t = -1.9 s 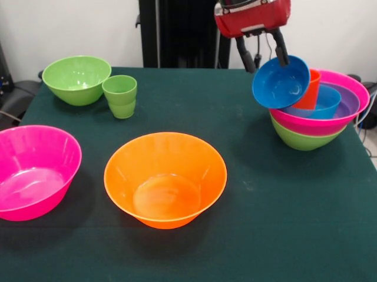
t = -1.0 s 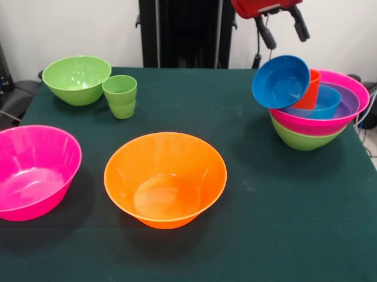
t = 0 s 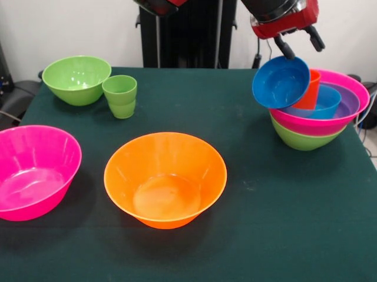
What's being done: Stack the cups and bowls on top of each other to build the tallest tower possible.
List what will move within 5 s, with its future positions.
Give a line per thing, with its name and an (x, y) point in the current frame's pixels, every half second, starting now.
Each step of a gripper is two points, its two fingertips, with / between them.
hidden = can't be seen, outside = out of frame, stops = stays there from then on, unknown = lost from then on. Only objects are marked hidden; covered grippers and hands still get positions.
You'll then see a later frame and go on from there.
blue ridged bowl: (281, 82) (281, 82) (281, 82) (281, 82) (278, 82) (287, 82) (289, 83) (256, 77) (237, 51) (243, 42) (266, 40)
orange cup: (303, 89) (303, 89) (303, 89) (303, 89) (303, 89) (319, 89) stops
gripper: (319, 51)/(297, 57) (319, 55)/(297, 61) (319, 59)/(297, 65) (320, 67)/(298, 73) (313, 76)/(306, 78) (311, 83)/(311, 83) (307, 82)/(307, 82) (278, 57)/(278, 57) (262, 25)/(262, 25) (270, 21)/(270, 21) (295, 23)/(295, 23)

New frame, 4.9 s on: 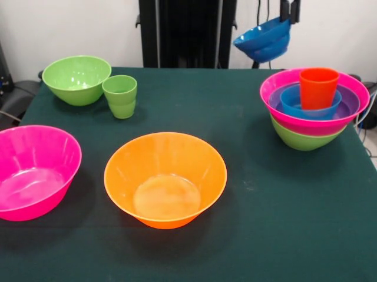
blue ridged bowl: (264, 41) (276, 35) (286, 34) (293, 48) (304, 58) (315, 60) (323, 61) (309, 59) (293, 58) (289, 60) (293, 60)
gripper: (291, 23)/(291, 23) (305, 19)/(305, 19) (311, 20)/(311, 20) (320, 35)/(320, 35) (324, 47)/(324, 47) (343, 49)/(343, 49) (348, 47)/(348, 47) (330, 47)/(330, 47) (311, 45)/(311, 45) (304, 48)/(304, 48) (314, 53)/(314, 53)

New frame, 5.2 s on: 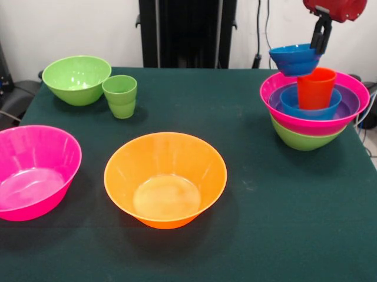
blue ridged bowl: (295, 59) (300, 56) (305, 55) (306, 56) (285, 60) (273, 65) (280, 64) (292, 59) (296, 57) (286, 62) (282, 66)
orange cup: (316, 89) (302, 89) (300, 89) stops
gripper: (319, 53)/(319, 53) (322, 50)/(322, 50) (329, 46)/(329, 46) (320, 51)/(320, 51) (291, 58)/(291, 58) (278, 60)/(278, 60) (292, 58)/(292, 58) (311, 48)/(311, 48) (309, 50)/(309, 50) (297, 60)/(297, 60) (298, 68)/(298, 68)

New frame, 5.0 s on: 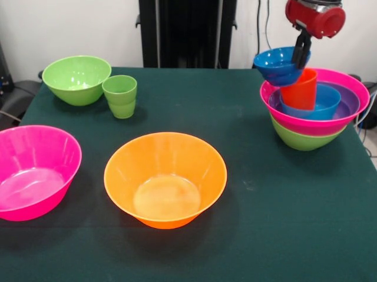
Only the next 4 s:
blue ridged bowl: (282, 66) (291, 66) (309, 67) (319, 68) (323, 68) (320, 68) (311, 63) (304, 59) (297, 59)
orange cup: (298, 89) (300, 89) (305, 90) (308, 90) (310, 90) (308, 90) (302, 89) stops
gripper: (298, 67)/(298, 67) (308, 70)/(308, 70) (332, 62)/(332, 62) (342, 60)/(342, 60) (342, 60)/(342, 60) (339, 59)/(339, 59) (330, 54)/(330, 54) (318, 49)/(318, 49) (310, 50)/(310, 50)

